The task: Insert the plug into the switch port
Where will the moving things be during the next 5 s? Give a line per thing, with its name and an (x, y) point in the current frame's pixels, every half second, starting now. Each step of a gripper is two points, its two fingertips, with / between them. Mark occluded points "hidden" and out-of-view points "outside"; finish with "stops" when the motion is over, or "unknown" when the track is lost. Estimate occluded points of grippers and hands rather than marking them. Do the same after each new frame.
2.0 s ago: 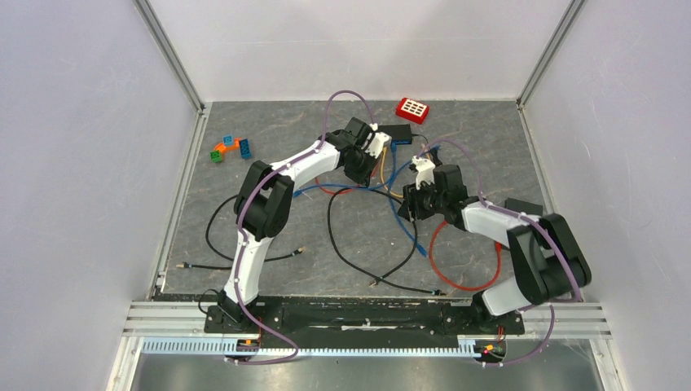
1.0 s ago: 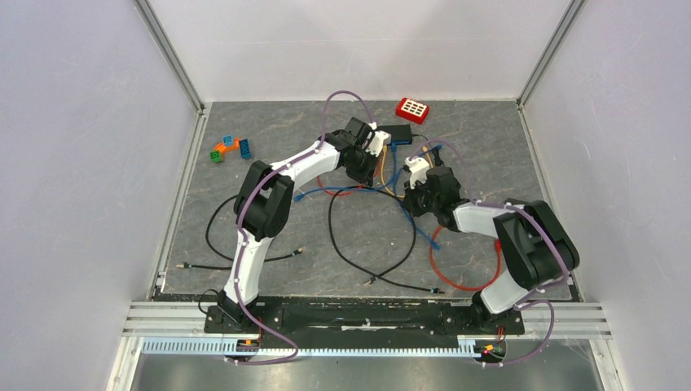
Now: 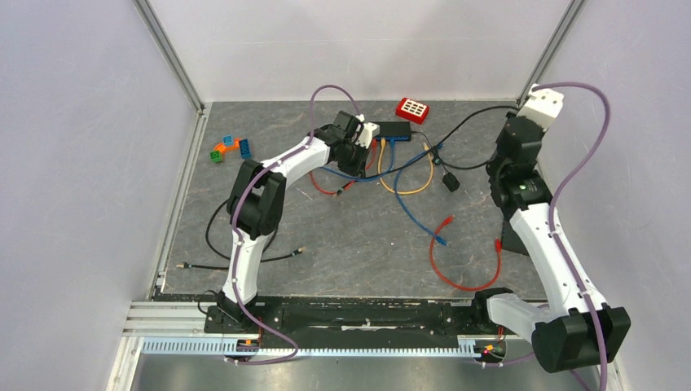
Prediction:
long black network cable: (443, 148) (483, 104) (468, 85) (426, 111) (396, 177) (379, 199) (363, 199) (355, 200) stops
robot's left gripper: (363, 177)/(363, 177) (361, 177)/(361, 177) (361, 172)/(365, 173) (334, 143)/(348, 146) (291, 161)/(306, 161) (293, 187)/(308, 188) (299, 194)/(313, 195) (314, 225)/(327, 229) (311, 227)/(324, 233) stops
robot's right gripper: (527, 122)/(527, 122) (569, 73)/(569, 73) (574, 23)/(574, 23) (493, 58)/(493, 58) (449, 123)/(449, 123) (428, 162)/(428, 162) (396, 135)/(398, 135) (411, 141)/(428, 141) (493, 175)/(524, 186) (527, 205)/(557, 220) (521, 200)/(549, 215)

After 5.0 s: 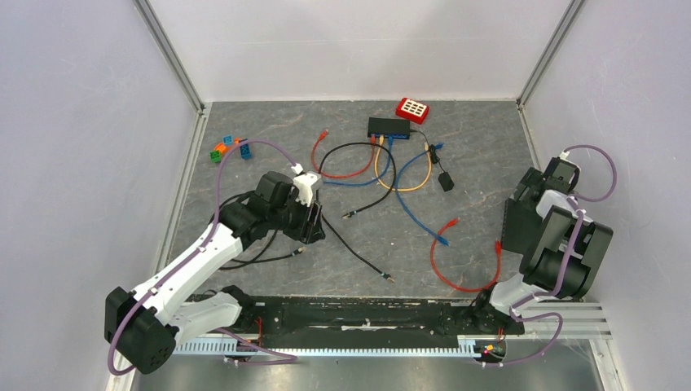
red network cable: (463, 262) (457, 263) (448, 266) (447, 266) (442, 267) stops
flat dark grey network switch: (521, 227) (512, 228) (492, 225) (490, 225) (486, 225) stops
robot's left gripper: (311, 228)/(324, 235) (312, 228)/(324, 235) (312, 228)/(324, 235) (314, 229)/(326, 237) (315, 230)/(327, 239) (321, 224)/(332, 234) (351, 235)/(360, 243) (377, 220)/(387, 229) (430, 216)/(438, 225) (436, 227)/(443, 236) (438, 237)/(438, 237)
robot's right gripper: (520, 199)/(546, 214) (511, 201)/(531, 216) (488, 193)/(505, 208) (487, 206)/(512, 221) (488, 211)/(503, 230) (488, 181)/(511, 194) (449, 218)/(465, 222) (449, 211)/(464, 217) (480, 176)/(499, 183) (491, 172)/(512, 179) (493, 170)/(515, 178)

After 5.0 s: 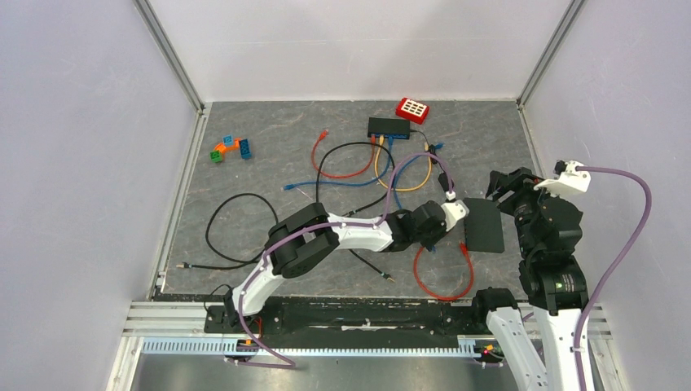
red network cable: (443, 270) (427, 266) (416, 263) (416, 264) (416, 266) (418, 268) (418, 266) (418, 266) (416, 261) stops
robot's left gripper: (439, 236)/(439, 236) (417, 234)/(417, 234) (406, 221)/(406, 221) (409, 220)/(409, 220) (409, 221)/(409, 221) (407, 219)/(410, 224) (408, 217)/(410, 220) (410, 217)/(413, 221) (408, 217)/(408, 217) (409, 209)/(409, 209) (414, 218)/(414, 218)
robot's right gripper: (494, 170)/(516, 178) (460, 189)/(480, 196) (420, 213)/(435, 214) (411, 219)/(422, 218) (410, 216)/(415, 216) (411, 216)/(412, 216) (413, 213)/(413, 214) (414, 211)/(414, 211) (428, 192)/(438, 196) (486, 186)/(509, 197) (487, 191)/(506, 200)

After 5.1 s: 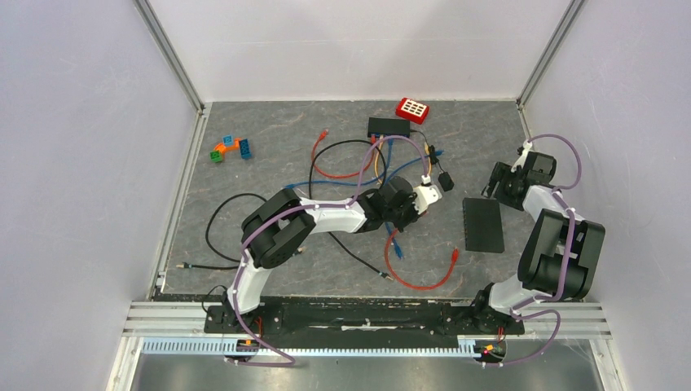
red network cable: (418, 260) (420, 266) (420, 270) (419, 272) stops
flat dark grey network switch: (483, 225) (476, 226) (469, 229) (461, 233) stops
robot's left gripper: (416, 219)/(416, 219) (419, 226)/(419, 226) (423, 232)/(423, 232) (424, 231)/(424, 231) (418, 227)/(418, 227) (417, 229)/(417, 229) (417, 230)/(417, 230) (416, 232)/(416, 232) stops
robot's right gripper: (484, 192)/(504, 200) (475, 197)/(491, 203) (462, 203)/(476, 207) (450, 205)/(462, 208) (448, 207)/(460, 209) stops

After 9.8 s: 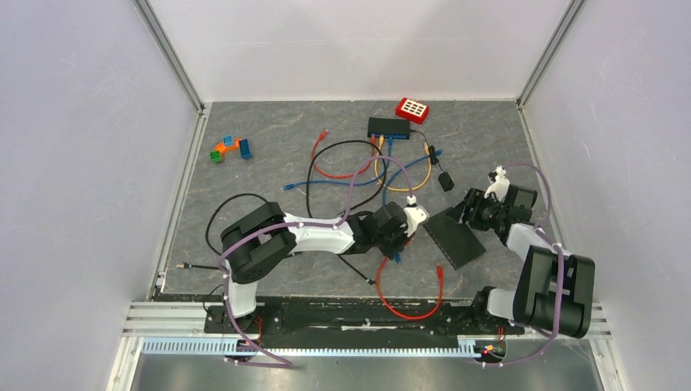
robot's left gripper: (402, 248)/(402, 248) (396, 248)/(396, 248) (405, 243)/(405, 243) (407, 243)/(407, 243) (404, 240)/(409, 246) (404, 236)/(408, 242) (406, 240)/(407, 242) (406, 242)/(406, 242) (422, 249)/(422, 249) stops
robot's right gripper: (447, 213)/(459, 216) (422, 218)/(431, 218) (412, 230)/(418, 230) (413, 230)/(413, 230) (414, 228)/(414, 228) (414, 228)/(415, 228) (414, 227)/(415, 227) (417, 219)/(423, 221) (450, 194)/(463, 198) (451, 199)/(464, 202) (451, 200)/(464, 204)

